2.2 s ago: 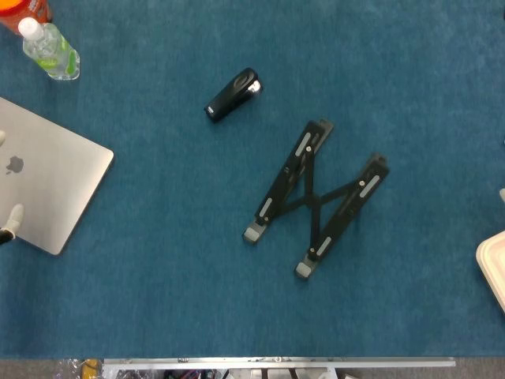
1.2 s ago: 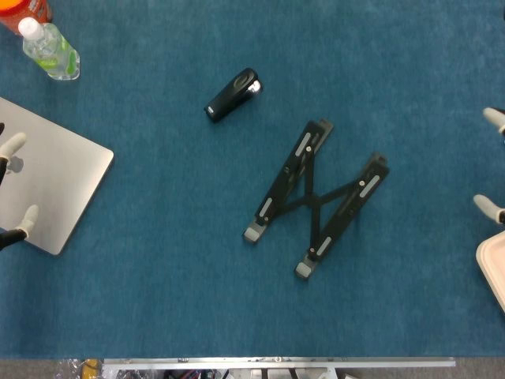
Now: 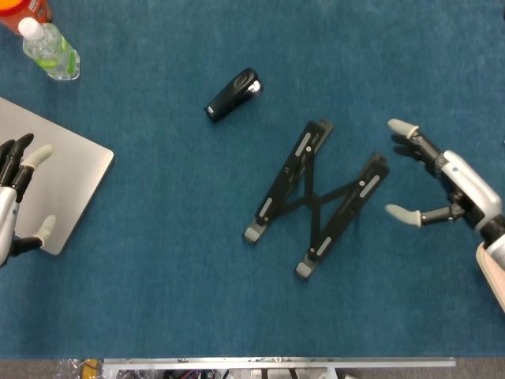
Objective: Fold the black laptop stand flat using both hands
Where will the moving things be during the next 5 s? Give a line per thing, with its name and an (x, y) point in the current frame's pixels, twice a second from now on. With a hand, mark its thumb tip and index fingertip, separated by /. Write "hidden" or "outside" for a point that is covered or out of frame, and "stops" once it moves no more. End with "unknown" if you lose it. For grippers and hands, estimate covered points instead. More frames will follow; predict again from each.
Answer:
black folding laptop stand: (315, 198) (308, 199) (290, 201) (289, 207) (290, 211) stops
left robot hand: (53, 216)/(51, 147) (46, 220)/(43, 149) (42, 220)/(38, 149) (40, 221)/(35, 151) (37, 222)/(32, 152) (36, 223)/(30, 152) (39, 219)/(35, 148) (77, 219)/(82, 148) (133, 225)/(154, 164) (184, 226)/(215, 181) (222, 230)/(259, 194)
right robot hand: (387, 208)/(389, 122) (349, 217)/(345, 134) (319, 238)/(302, 148) (294, 276)/(265, 183) (280, 308)/(241, 216) (272, 326)/(227, 237) (275, 320)/(232, 229) (277, 319)/(233, 227) (276, 322)/(231, 229) (276, 318)/(232, 225) (277, 309)/(235, 216)

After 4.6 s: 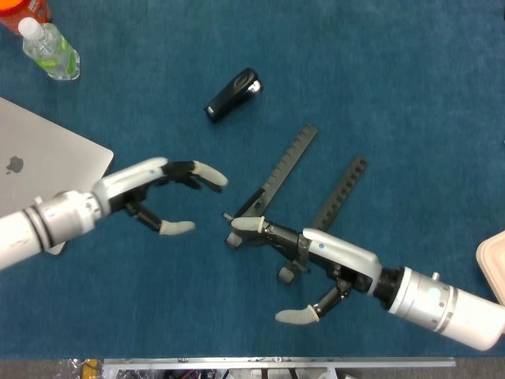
left robot hand: (194, 226)/(226, 183) (229, 231)/(267, 197) (238, 230)/(276, 197) (237, 229)/(273, 198) (225, 238)/(259, 205) stops
right robot hand: (276, 317)/(232, 223) (277, 307)/(235, 214) (276, 302)/(235, 209) (275, 301)/(234, 208) (280, 297)/(239, 203) (309, 302)/(270, 211) (323, 299)/(287, 213) (332, 299)/(297, 218) (331, 311)/(295, 233) (330, 317)/(293, 242) (335, 306)/(300, 228)

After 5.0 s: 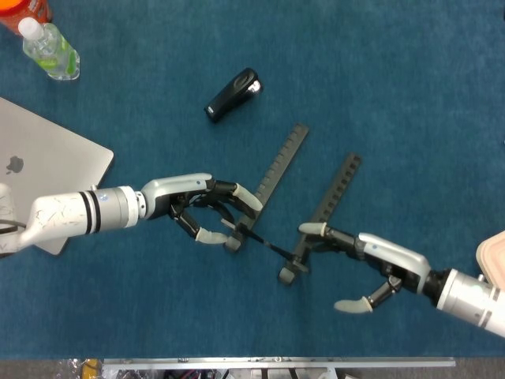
left robot hand: (227, 239)/(261, 208) (226, 237)/(260, 206) (228, 236)/(262, 205) (228, 227)/(261, 194) (227, 211)/(259, 173) (232, 211)/(263, 173) (228, 212)/(257, 174) (217, 210)/(246, 172) (200, 214)/(230, 168) (205, 227)/(237, 170) (227, 237)/(259, 179)
right robot hand: (335, 306)/(300, 228) (320, 306)/(286, 232) (327, 310)/(289, 234) (339, 315)/(297, 236) (355, 318)/(310, 234) (366, 301)/(322, 208) (371, 292)/(328, 194) (372, 289)/(329, 190) (368, 288)/(326, 190) (369, 285)/(328, 187) (376, 284)/(335, 185)

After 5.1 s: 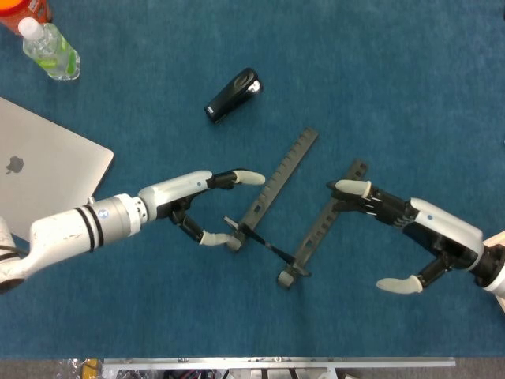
left robot hand: (232, 238)/(264, 181) (253, 227)/(283, 169) (274, 216)/(304, 160) (289, 204)/(317, 149) (288, 192)/(314, 135) (268, 178)/(294, 116) (256, 178)/(279, 116) (251, 205)/(270, 159) (253, 208)/(268, 169) (254, 204)/(269, 167) (260, 204)/(271, 168)
right robot hand: (377, 283)/(336, 185) (385, 280)/(346, 179) (390, 280)/(354, 177) (390, 281)/(354, 179) (389, 281)/(354, 177) (384, 280)/(348, 177) (383, 280)/(347, 177) (382, 280)/(346, 177) (383, 279)/(347, 175) stops

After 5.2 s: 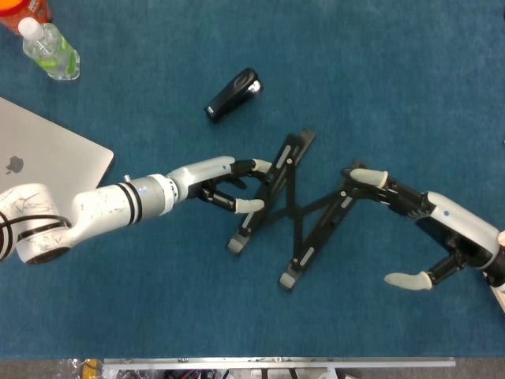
black folding laptop stand: (297, 209) (300, 217) stops
left robot hand: (264, 205)/(273, 168) (270, 216)/(274, 181) (263, 217)/(267, 184) (256, 191)/(267, 156) (239, 173)/(259, 128) (216, 172)/(243, 112) (185, 160)/(215, 97) (166, 169)/(201, 114) (166, 184)/(203, 131) (165, 178)/(198, 121) (155, 174)/(186, 114)
right robot hand: (385, 278)/(351, 174) (391, 276)/(357, 171) (390, 275)/(356, 170) (389, 275)/(355, 170) (383, 274)/(348, 174) (373, 273)/(337, 182) (376, 262)/(335, 188) (383, 237)/(338, 177) (382, 229)/(332, 175) (372, 223)/(320, 176) (357, 215)/(303, 173)

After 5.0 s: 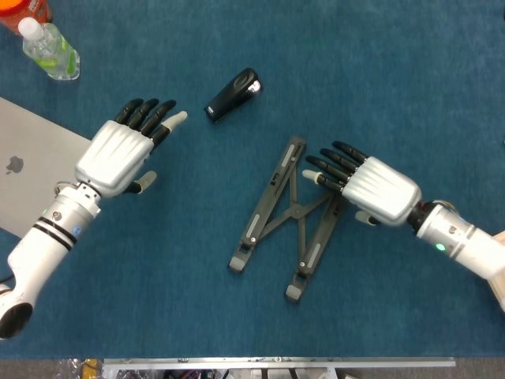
black folding laptop stand: (296, 217) (290, 216) (275, 211) (264, 208) (264, 208) (264, 208) (262, 208) (256, 208) (255, 208) (253, 207) (249, 207)
left robot hand: (155, 174)/(186, 114) (148, 172)/(178, 113) (142, 170)/(170, 109) (149, 173)/(178, 113) (180, 184)/(211, 126) (207, 191)/(238, 135) (214, 195)/(245, 140) (217, 198)/(246, 143) (218, 199)/(247, 144) (214, 197)/(242, 142) (202, 194)/(232, 141)
right robot hand: (357, 215)/(303, 173) (340, 208)/(286, 166) (322, 196)/(267, 154) (312, 192)/(257, 149) (315, 201)/(263, 157) (312, 205)/(263, 161) (303, 208)/(253, 163) (297, 208)/(246, 163) (296, 208)/(244, 163) (294, 207)/(242, 163) (290, 206)/(239, 163)

